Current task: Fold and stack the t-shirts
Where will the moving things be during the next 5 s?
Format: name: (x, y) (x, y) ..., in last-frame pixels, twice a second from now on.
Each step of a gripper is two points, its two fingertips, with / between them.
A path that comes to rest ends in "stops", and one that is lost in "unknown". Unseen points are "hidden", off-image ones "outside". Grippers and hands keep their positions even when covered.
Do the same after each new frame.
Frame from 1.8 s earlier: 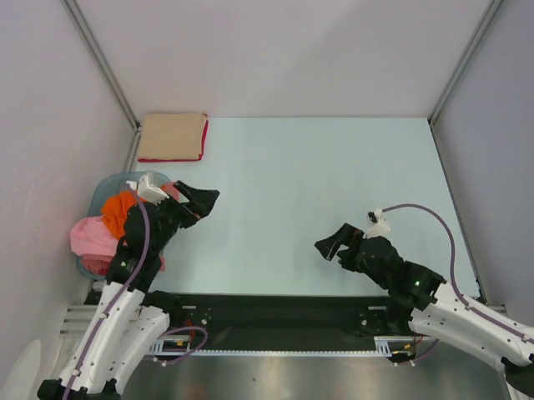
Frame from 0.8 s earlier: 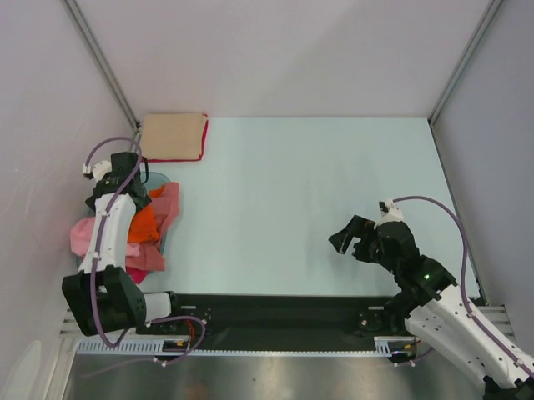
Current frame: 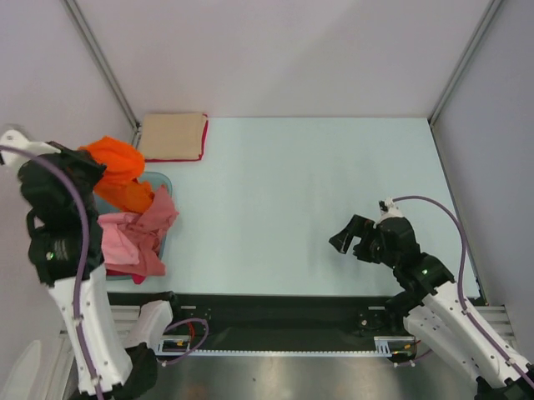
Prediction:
orange t-shirt: (118, 173) (190, 168) (257, 219) (285, 247) (285, 247) (273, 237) (211, 207) (177, 210) (246, 237) (281, 248) (289, 247)
robot's left gripper: (85, 149)/(85, 149) (167, 59)/(167, 59) (286, 219)/(302, 221) (248, 243)/(271, 248) (266, 255)/(283, 259) (273, 215)/(273, 215) (141, 123)/(141, 123) (133, 113)/(133, 113) (281, 126)/(281, 126) (331, 180)/(344, 189) (241, 200)/(266, 204)
robot's right gripper: (331, 240)/(353, 247) (328, 240)/(350, 246) (328, 239)/(350, 242) (318, 248)/(338, 253) (313, 242)/(325, 245) (311, 199)/(311, 199) (272, 91)/(272, 91) (224, 226)/(224, 226) (301, 221)/(301, 221) (351, 248)/(354, 250) (344, 219)/(363, 228)

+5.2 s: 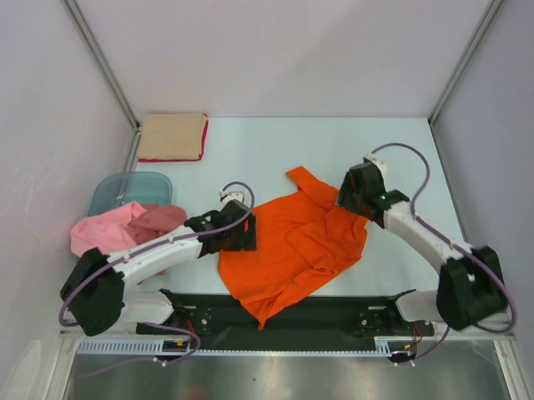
orange t-shirt: (291, 245) (291, 245) (294, 238) (286, 184) (285, 182) (285, 182) (285, 182) (285, 182) (285, 182) (285, 183) (289, 186)
robot's left gripper: (229, 243)/(253, 242) (223, 249)/(245, 241) (234, 224)/(234, 224) (234, 145)/(245, 142) (201, 173)/(224, 164) (202, 238)/(228, 230) (196, 236)/(223, 228) (196, 232)/(223, 225) (197, 229)/(224, 219) (198, 237)/(221, 221) (199, 237)/(218, 222)
robot's right gripper: (338, 201)/(354, 207) (316, 207)/(335, 204) (339, 188)/(339, 188) (353, 159)/(360, 161) (342, 149)/(364, 152) (287, 159)/(295, 159) (284, 174)/(289, 174) (284, 174)/(289, 174) (290, 169)/(290, 169) (336, 159)/(336, 159) (381, 216)/(381, 216)

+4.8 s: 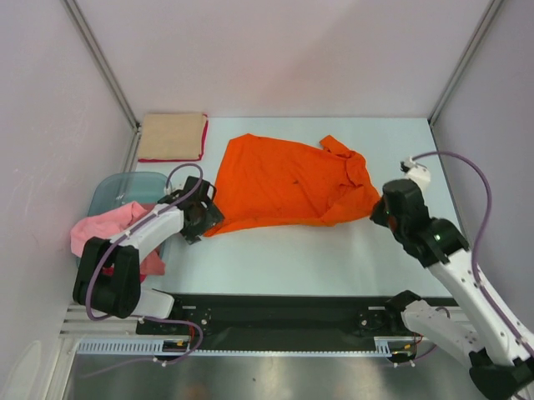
orange t-shirt: (289, 185) (291, 189) (293, 193) (294, 188) (289, 153) (230, 139) (293, 175) (299, 160) (317, 140) (303, 208) (296, 232)
robot's left gripper: (200, 238)/(219, 223) (197, 246)/(214, 231) (201, 238)/(210, 231) (207, 219)/(207, 219) (184, 103)/(184, 103) (78, 37)/(78, 37) (112, 16)/(112, 16) (178, 14)/(178, 14) (111, 44)/(111, 44) (84, 72)/(84, 72) (214, 121)/(214, 121)
robot's right gripper: (376, 206)/(376, 206) (381, 231)/(381, 231) (383, 232)/(383, 232) (385, 219)/(385, 219) (425, 130)/(425, 130) (460, 109)/(460, 109) outside (454, 49)/(454, 49) outside outside (429, 145)/(429, 145)

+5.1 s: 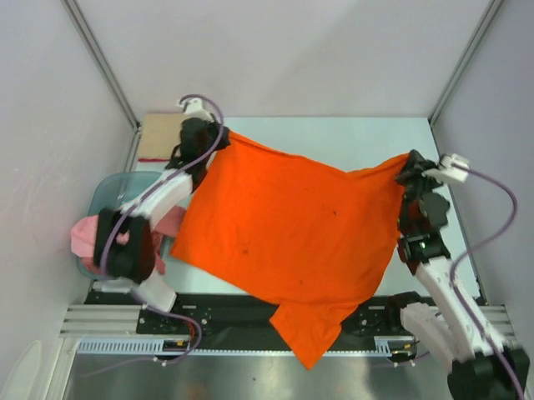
orange t-shirt: (296, 232) (302, 220) (305, 225) (305, 203) (303, 131) (311, 97) (351, 166) (334, 171) (309, 149) (334, 119) (327, 203)
robot's left gripper: (227, 129)/(227, 129) (255, 120)/(255, 120) (248, 139)/(248, 139) (233, 112)/(233, 112) (202, 9)/(202, 9) (187, 42)/(187, 42) (171, 83)/(171, 83) (144, 67)/(144, 67) (178, 53)/(178, 53) (140, 47)/(140, 47) (112, 71)/(112, 71)
robot's right gripper: (415, 150)/(415, 150) (404, 153)/(404, 153) (407, 160)/(407, 160) (406, 153)/(406, 153) (435, 51)/(435, 51) (460, 49)/(460, 49) (532, 136)/(532, 136) outside (469, 75)/(469, 75) outside outside

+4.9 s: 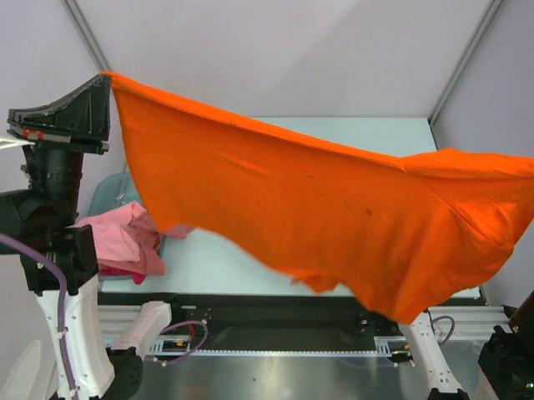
orange t-shirt: (334, 200) (294, 221) (300, 220) (298, 213) (296, 218) (294, 223) (293, 226) stops
robot's left gripper: (106, 69)/(106, 69) (187, 116)/(187, 116) (240, 135)/(240, 135) (233, 125)/(233, 125) (233, 136)/(233, 136) (220, 150)/(220, 150) (217, 166)/(217, 166) stops
robot's right gripper: outside (454, 147)/(454, 147) (405, 171)/(405, 171) (402, 145)/(402, 145) (401, 160)/(401, 160) (383, 185)/(383, 185) (379, 205)/(379, 205) (374, 215)/(374, 215) (368, 220)/(368, 220) (364, 231)/(364, 231) (362, 241)/(362, 241)

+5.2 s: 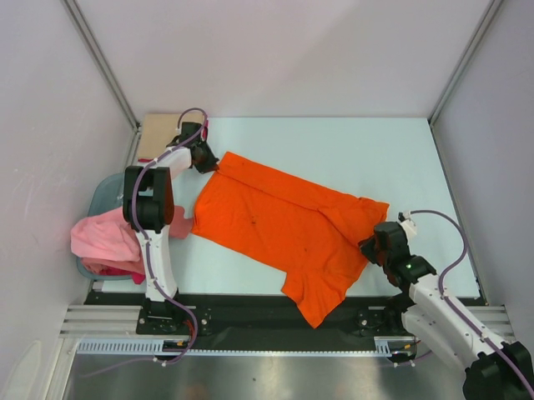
orange t-shirt: (292, 227) (292, 227) (292, 227) (292, 227) (292, 227) (299, 220) (308, 211) (317, 202) stops
robot's left gripper: (217, 168)/(217, 168) (204, 171)/(216, 164) (224, 161)/(232, 157) (225, 163)/(232, 159) (225, 163)/(232, 159) (225, 163)/(232, 158) (224, 166)/(235, 158) (224, 169)/(236, 161) (216, 214)/(228, 206) (216, 239)/(226, 231) (226, 236)/(229, 234)
robot's right gripper: (361, 244)/(361, 244) (373, 202)/(392, 219) (376, 202)/(393, 216) (378, 205)/(390, 215) (383, 211)/(387, 215) (389, 211)/(389, 211) (392, 173)/(392, 173) (391, 147)/(400, 154) (409, 165)/(425, 182) (391, 211)/(406, 226) (396, 227)/(411, 242)

